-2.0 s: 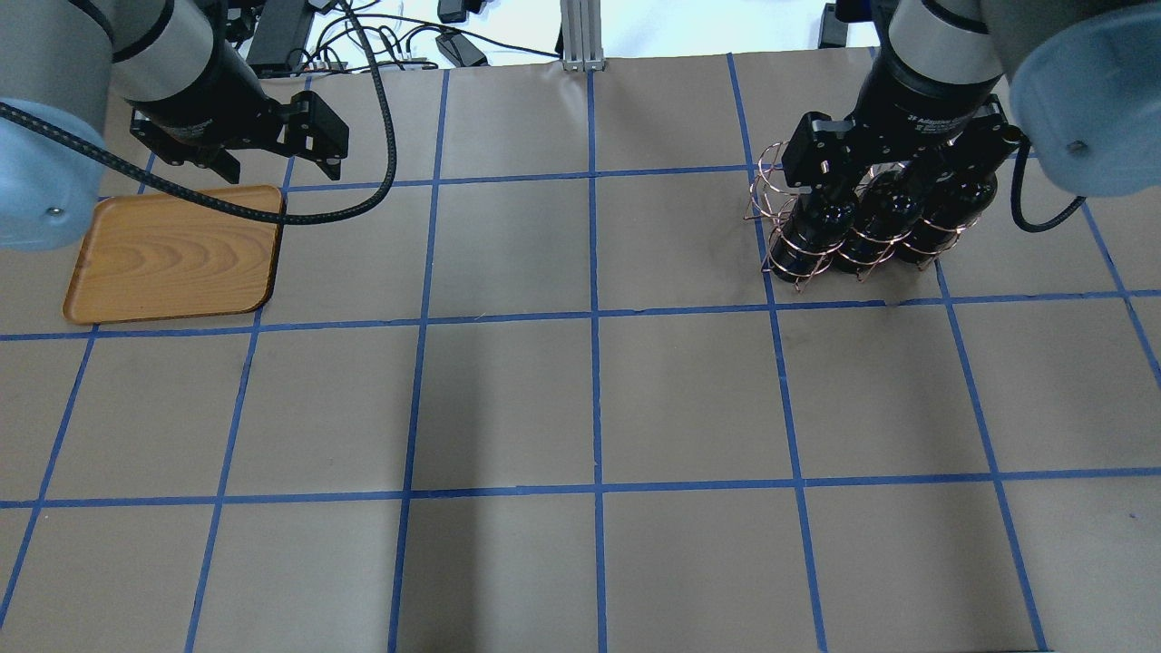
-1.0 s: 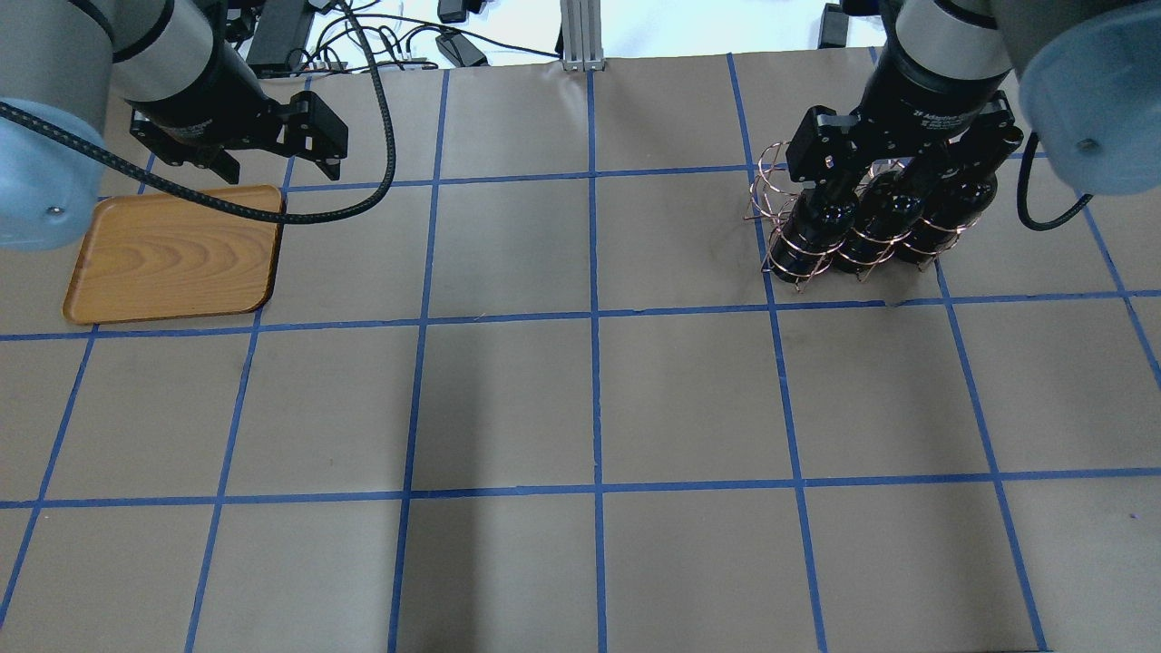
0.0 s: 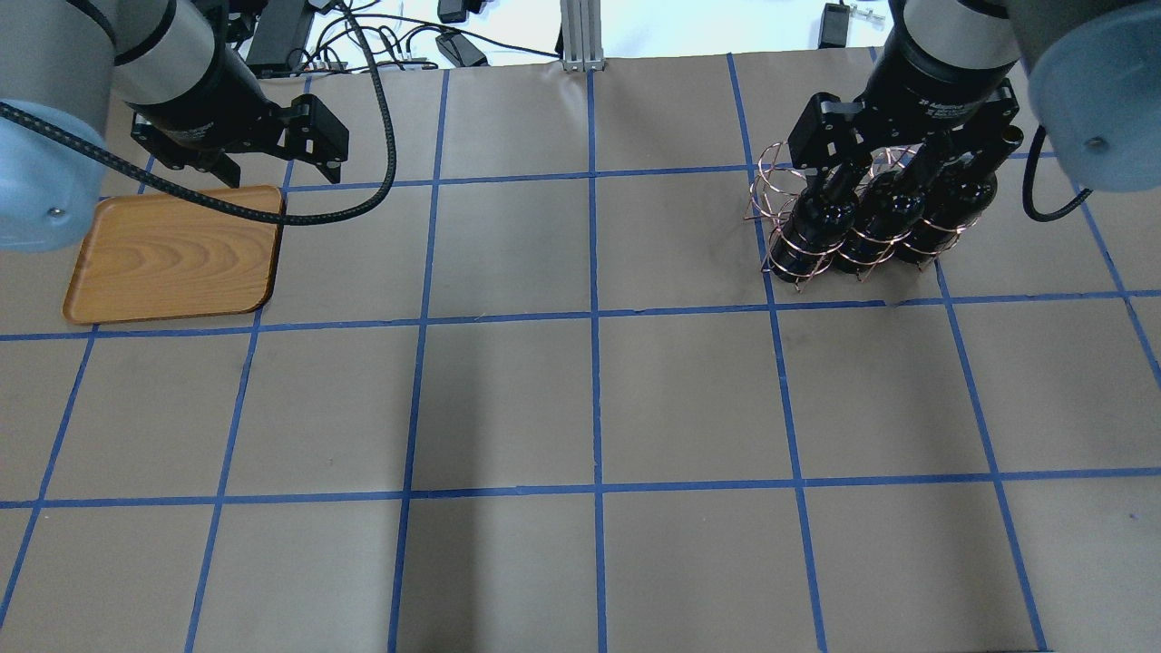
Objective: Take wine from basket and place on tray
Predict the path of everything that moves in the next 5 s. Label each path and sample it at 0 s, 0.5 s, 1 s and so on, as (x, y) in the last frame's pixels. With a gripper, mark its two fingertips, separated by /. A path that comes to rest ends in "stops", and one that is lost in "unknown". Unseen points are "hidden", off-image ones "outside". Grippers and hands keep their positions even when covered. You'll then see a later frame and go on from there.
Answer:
robot's right gripper: (815, 181)/(914, 174) (850, 151)/(943, 130) (912, 146)/(993, 122) (903, 162)/(969, 145) (900, 162)/(956, 146) (895, 164)/(951, 150) (898, 175)/(942, 164) (905, 181)/(940, 172) (907, 174)/(941, 165) stops

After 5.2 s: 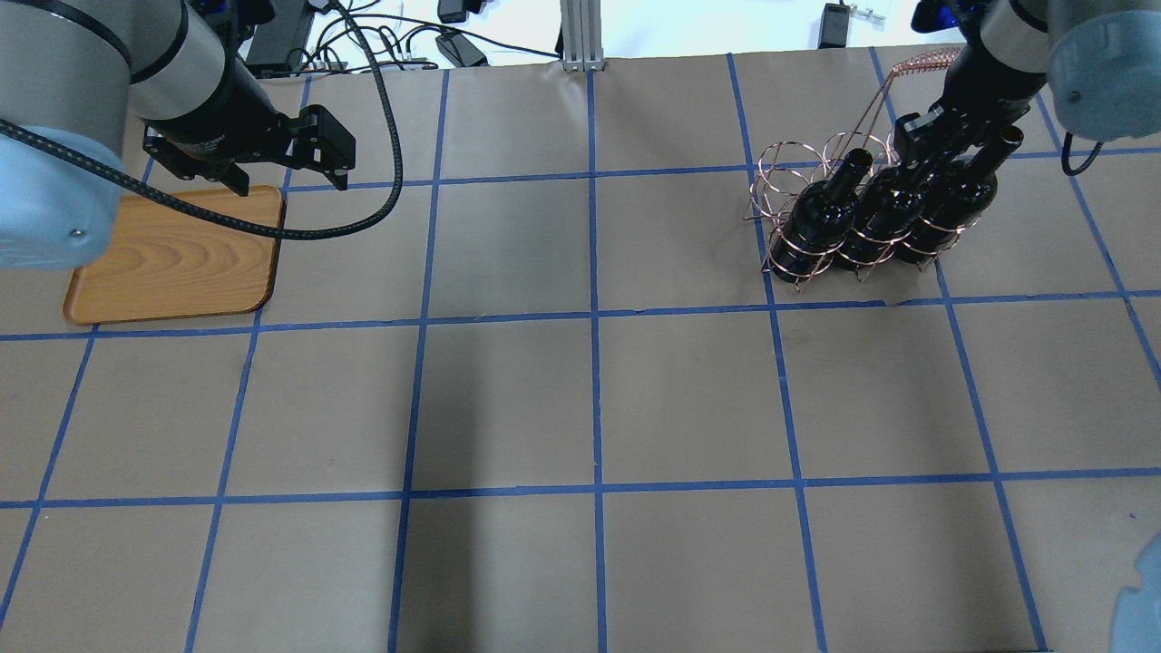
dark wine bottle: (885, 212) (897, 203) (908, 194) (933, 208) (869, 230) (727, 256) (588, 294) (497, 344) (448, 372) (432, 383) (432, 383)
robot's left gripper: (249, 186)/(339, 180) (248, 186)/(339, 180) (245, 185)/(336, 179) (238, 183)/(330, 177) (219, 184)/(312, 178) (200, 183)/(293, 176) (159, 181)/(253, 175) (134, 182)/(227, 175) (131, 181)/(224, 174) (131, 181)/(223, 174) (134, 173)/(227, 164)
robot's right gripper: (908, 170)/(933, 164) (915, 158)/(940, 151) (940, 143)/(968, 135) (982, 152)/(1014, 143) (920, 181)/(956, 175) (711, 212)/(745, 209) (572, 253)/(604, 252) (478, 316)/(509, 315) (420, 362)/(450, 361) (406, 371)/(440, 371) (388, 345)/(463, 346)

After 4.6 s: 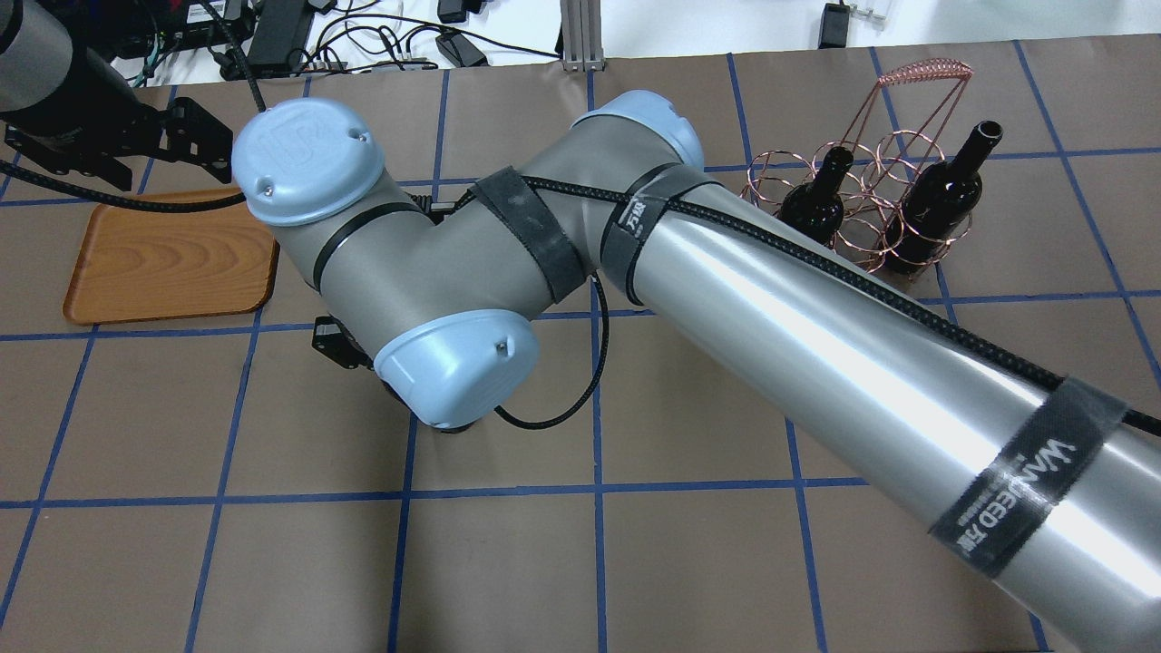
dark wine bottle: (432, 383) (432, 383) (432, 383) (432, 383) (432, 383) (432, 383) (432, 383) (432, 383) (432, 383) (432, 383) (423, 353)
robot's left gripper: (131, 180)/(224, 173) (136, 175)/(229, 165) (207, 192)/(299, 174) (329, 267)/(416, 249) (351, 317)/(434, 301) (360, 335)/(442, 320) (366, 356)/(447, 339) (385, 365)/(450, 352) (395, 361)/(439, 353) (384, 350)/(425, 344) (386, 336)/(415, 331)
robot's right gripper: (402, 369)/(442, 369) (396, 320)/(484, 323) (562, 189)/(653, 189) (741, 119)/(832, 112) (775, 162)/(868, 155) (779, 179)/(873, 173) (782, 178)/(876, 172) (786, 172)/(882, 166) (790, 168)/(888, 162) stops

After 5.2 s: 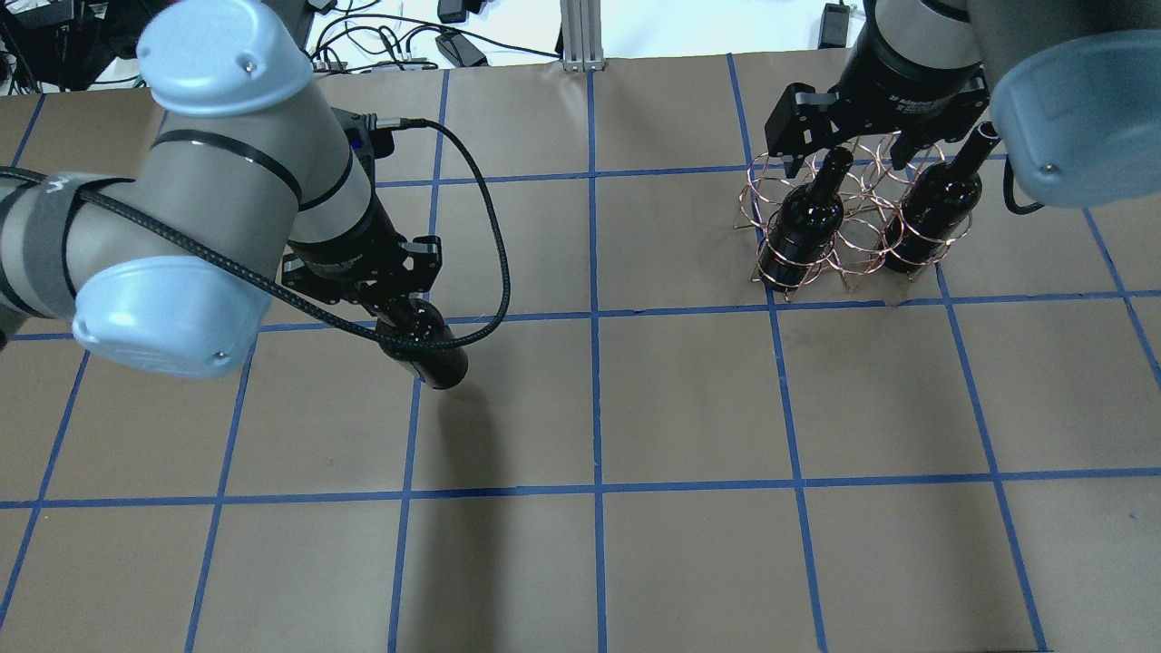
dark wine bottle: (419, 337) (311, 265) (158, 248) (90, 237) (104, 225) (115, 232) stops
robot's left gripper: (376, 307)/(406, 303) (267, 223)/(300, 221) (40, 206)/(73, 202) outside/(19, 186) (22, 179)/(48, 178) (37, 187)/(62, 186) (40, 189)/(66, 188) outside/(46, 169) (10, 156)/(93, 149) (178, 187)/(280, 182) (217, 194)/(319, 189)

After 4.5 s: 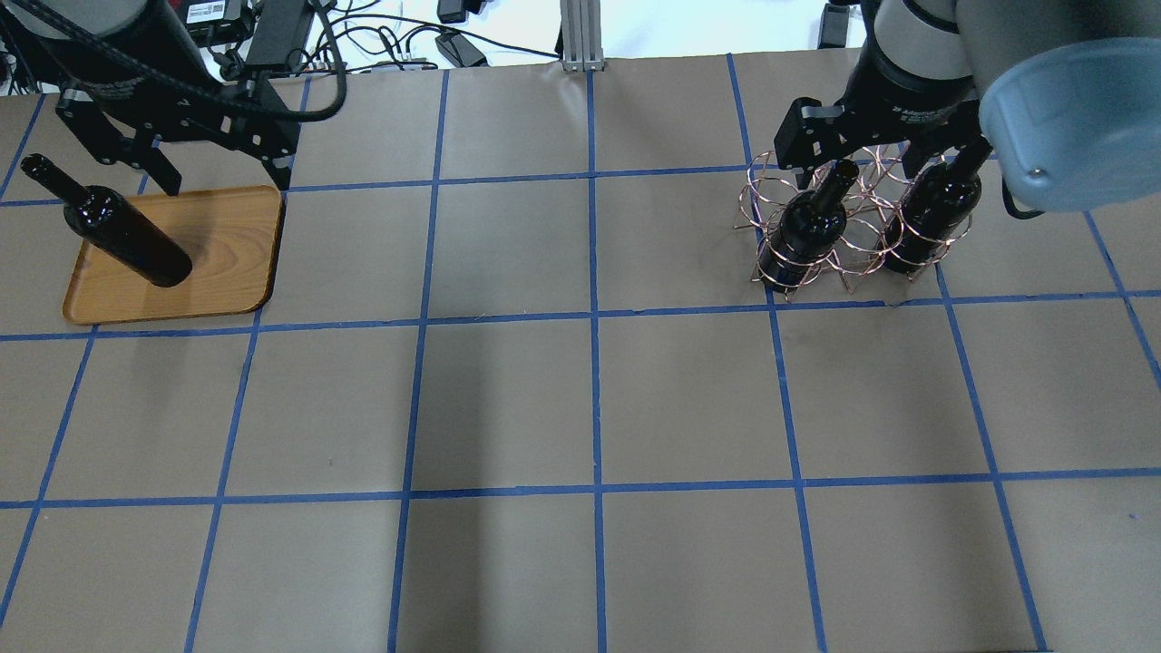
robot's left gripper: (177, 187)/(278, 181) (217, 195)/(319, 189) (217, 184)/(320, 180) (218, 184)/(320, 181) (242, 188)/(341, 183) (243, 187)/(343, 182) (241, 185)/(341, 181) (240, 186)/(341, 182) (244, 199)/(343, 194) (246, 197)/(345, 192) (249, 185)/(347, 180)
robot's right gripper: (804, 178)/(902, 168) (804, 178)/(902, 169) (800, 176)/(898, 167) (794, 177)/(892, 169) (783, 176)/(879, 170) stops

